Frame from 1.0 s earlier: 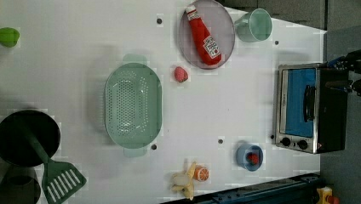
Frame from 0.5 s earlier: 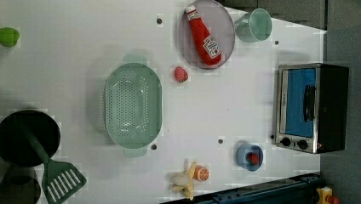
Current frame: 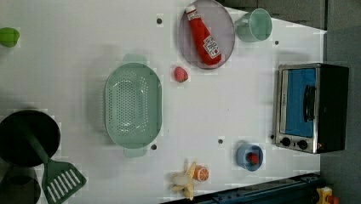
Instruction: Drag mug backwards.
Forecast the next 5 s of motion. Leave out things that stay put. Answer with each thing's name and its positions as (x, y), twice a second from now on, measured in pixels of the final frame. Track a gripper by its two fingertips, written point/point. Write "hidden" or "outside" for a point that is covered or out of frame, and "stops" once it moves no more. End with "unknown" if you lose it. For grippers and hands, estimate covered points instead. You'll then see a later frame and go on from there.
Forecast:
green mug: (254, 25) (254, 25) (254, 25) (254, 25) (255, 33) (254, 39) (253, 45) (253, 54) (253, 70) (250, 87) (249, 98)
black robot gripper: outside (314, 39)/(322, 67) (281, 40)/(287, 65) (268, 35)/(269, 59) (253, 41)/(248, 57) (251, 49)/(246, 60) (253, 55)/(247, 64) (254, 65)/(250, 72) (253, 82)/(248, 89) (249, 100)/(246, 106) (248, 111)/(245, 117)

